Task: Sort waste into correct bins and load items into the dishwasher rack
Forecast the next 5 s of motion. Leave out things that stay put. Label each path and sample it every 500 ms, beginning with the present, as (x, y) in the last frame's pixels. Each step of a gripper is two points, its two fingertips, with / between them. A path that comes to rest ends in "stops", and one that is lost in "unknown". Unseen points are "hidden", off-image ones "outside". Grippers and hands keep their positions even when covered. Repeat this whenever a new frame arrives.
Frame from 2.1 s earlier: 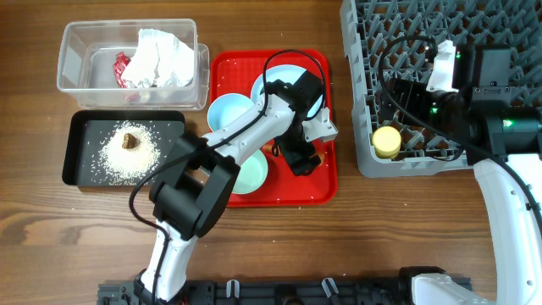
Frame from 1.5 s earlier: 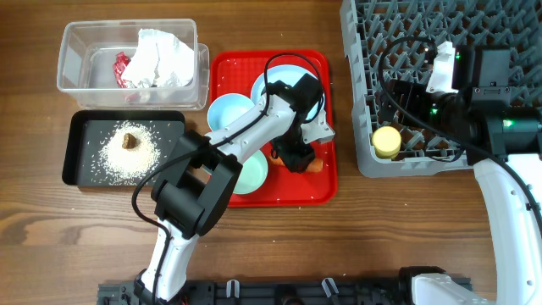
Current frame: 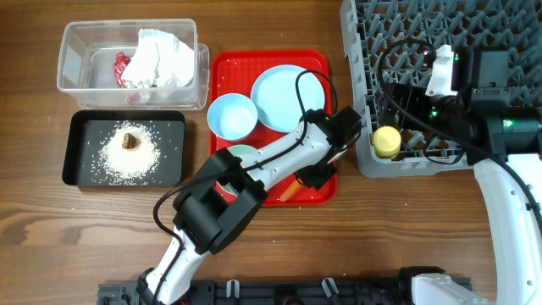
orange carrot: (302, 181) (291, 149) (238, 132) (165, 123) (155, 131) (155, 142) (161, 150) stops
clear plastic bin: (133, 64) (133, 64) (126, 63) (115, 61) stops
robot's left gripper: (303, 177)/(307, 182) (305, 149)/(311, 154) (224, 108)/(231, 110) (161, 120)/(169, 120) (148, 124)/(156, 123) (154, 143)/(161, 141) (151, 143)/(166, 140) (145, 102)/(171, 98) (147, 57)/(173, 53) (173, 63)/(202, 61) (250, 81)/(277, 92)

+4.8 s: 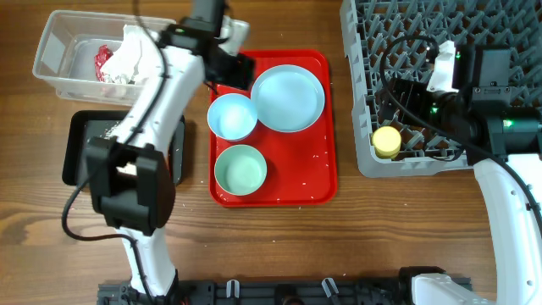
light blue plate: (288, 98) (288, 98) (288, 98) (288, 98) (288, 98) (283, 104) (293, 75) (363, 18) (481, 57) (501, 36) (486, 33)
light blue bowl: (232, 117) (232, 117) (232, 117) (232, 117) (232, 117) (231, 128) stops
robot's left gripper: (225, 72)/(253, 79) (273, 91)/(298, 105) (242, 83)/(274, 89) (239, 83)/(273, 87) (204, 76)/(242, 71) stops
robot's right gripper: (380, 95)/(424, 103) (378, 92)/(421, 102) (320, 84)/(351, 91) (316, 108)/(331, 111) (314, 111)/(324, 113) (316, 111)/(316, 111) (325, 88)/(326, 88) (405, 11)/(406, 11) outside outside (528, 6)/(529, 6)

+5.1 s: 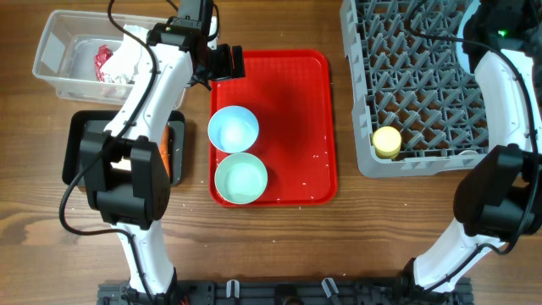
light blue plate: (483, 34) (477, 50) stops
light blue bowl: (233, 130) (233, 130) (233, 130) (230, 130) (227, 130) (226, 127) (227, 118) (251, 88) (342, 25) (413, 2) hidden
robot's left gripper: (204, 76)/(242, 70) (204, 76)/(242, 70) (204, 74)/(242, 68) (175, 65)/(214, 54) (128, 34)/(174, 18) stops
robot's right gripper: (522, 9)/(524, 8) (480, 17)/(533, 3) (375, 12)/outside (262, 86)/(297, 86) (239, 132)/(258, 133) (251, 130)/(251, 130) (244, 121)/(249, 122) (257, 113)/(257, 113) (405, 6)/(405, 7) outside (430, 7)/(430, 6)

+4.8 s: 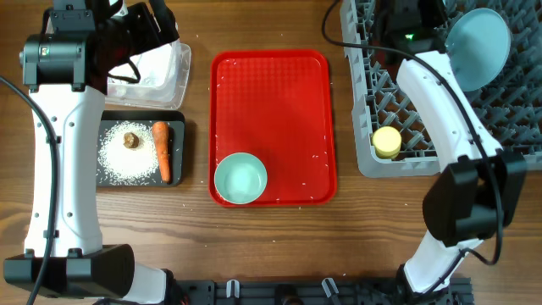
light blue bowl: hidden (418, 20) (414, 24) (408, 30) (405, 34) (401, 39) (390, 49) (395, 47) (385, 63) (380, 69) (380, 69)
robot's right gripper: (435, 1)/(436, 1) (427, 12)/(428, 11) (430, 18)/(430, 18) (424, 21)/(424, 20) (419, 23)/(419, 22) (411, 29)/(414, 27) (390, 40)/(418, 15) (387, 16)/outside (381, 12)/outside (289, 83)/(324, 59) (251, 155)/(285, 152)

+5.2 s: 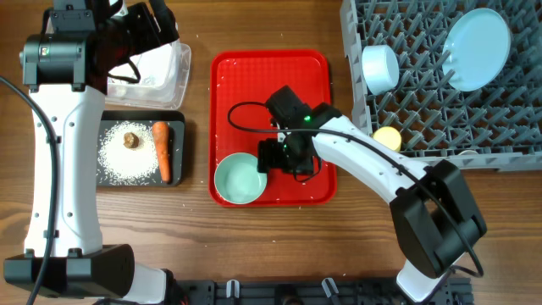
mint green bowl: (240, 178) (242, 178) (296, 140) (363, 93) (430, 45) (447, 64) (447, 49) (464, 53) (453, 63) (442, 68) (432, 75)
robot's right gripper: (259, 169)/(287, 171) (263, 172)/(279, 174) (272, 173)/(272, 173) (322, 117)/(322, 117) (455, 41)/(455, 41) (459, 58)/(459, 58) (464, 29)/(465, 28) (469, 41)/(470, 40) (460, 50)/(467, 42) (430, 55)/(454, 22) (442, 16)/outside

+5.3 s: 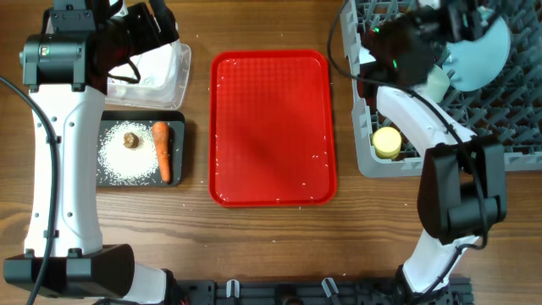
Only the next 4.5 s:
robot's right gripper: outside (476, 9)/outside (361, 14)/outside (276, 77)/(300, 47) (290, 84)/(338, 51) (387, 182)/(449, 136) (400, 203)/(459, 164) (385, 134)/(445, 116) (373, 148)/(423, 131) (373, 163)/(419, 152)

